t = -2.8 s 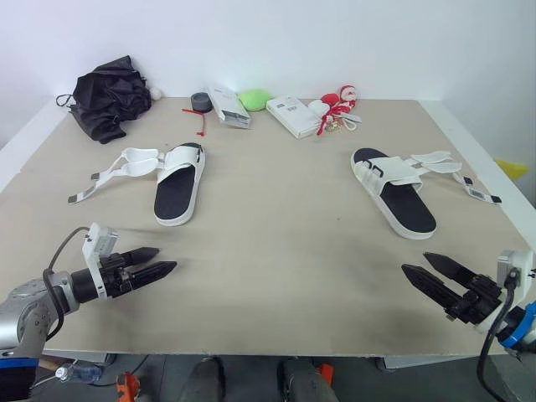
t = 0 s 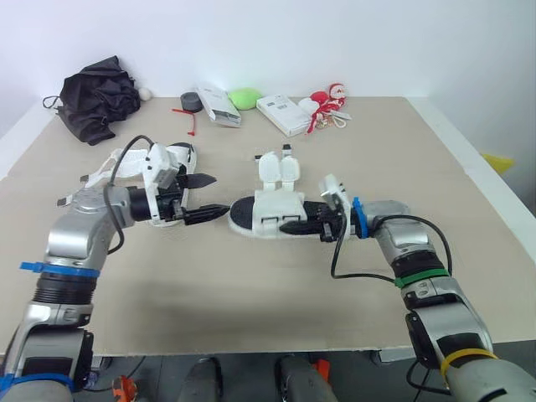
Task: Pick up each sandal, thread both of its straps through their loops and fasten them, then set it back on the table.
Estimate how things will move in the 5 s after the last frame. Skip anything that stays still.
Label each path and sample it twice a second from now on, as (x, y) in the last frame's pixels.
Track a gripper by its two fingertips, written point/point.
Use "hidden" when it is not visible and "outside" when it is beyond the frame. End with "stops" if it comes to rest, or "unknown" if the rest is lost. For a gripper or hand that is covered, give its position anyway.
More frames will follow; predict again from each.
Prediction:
white sandal with black insole: (289, 209) (285, 212) (286, 214) (286, 216) (287, 218) (289, 220) (290, 222) (292, 225) (294, 227) (296, 230) (297, 232)
left gripper: (230, 208)/(217, 179) (232, 227)/(221, 197) (238, 226)/(230, 205) (240, 225)/(238, 222) (245, 225)/(243, 221) (250, 224)/(248, 221) (252, 227)/(250, 224) (254, 232)/(252, 229) (257, 235)/(255, 232) (259, 240)/(257, 237) (260, 244)/(258, 241)
right gripper: (279, 229)/(286, 223) (274, 233)/(282, 227) (275, 236)/(283, 230) (275, 237)/(282, 232) (276, 240)/(284, 234) (278, 242)/(285, 237) (279, 244)/(286, 238) (279, 246)/(286, 240) (282, 248)/(288, 242) (283, 250)/(290, 245) (283, 252)/(291, 246)

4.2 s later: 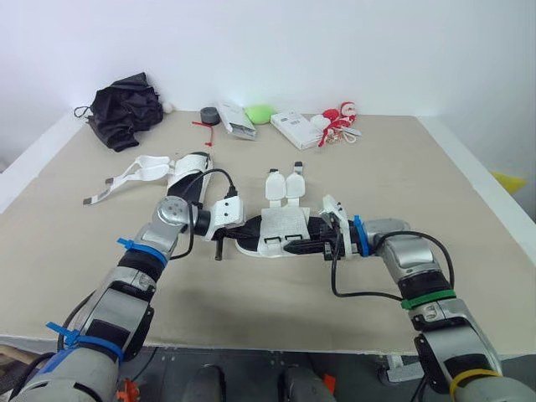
white sandal with black insole: (296, 228) (296, 231) (298, 232) (299, 232) (300, 234) (301, 234) (300, 234) (298, 234) (301, 234) (304, 237) (307, 240)
left gripper: (259, 236)/(256, 233) (260, 243)/(257, 240) (261, 245)/(258, 241) (262, 246)/(260, 243) (261, 248)/(259, 245) (262, 249)/(260, 245) (260, 249)/(258, 245) (260, 249)/(257, 245) (262, 249)/(259, 246) (264, 251)/(262, 248) (266, 253)/(263, 250)
right gripper: (283, 248)/(290, 243) (283, 252)/(291, 246) (283, 252)/(291, 246) (295, 254)/(305, 228) (308, 189)/(318, 183) (281, 199)/(286, 195) (267, 162)/(270, 158) (271, 156)/(274, 153) (283, 162)/(287, 158) (288, 207)/(292, 202) (287, 261)/(290, 256)

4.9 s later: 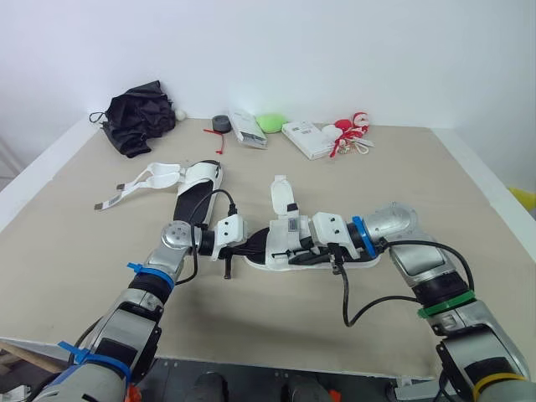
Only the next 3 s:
right gripper: (288, 262)/(291, 258) (282, 254)/(285, 249) (275, 246)/(278, 241) (269, 240)/(272, 234) (267, 242)/(269, 236) (264, 238)/(266, 232) (261, 230)/(264, 224)

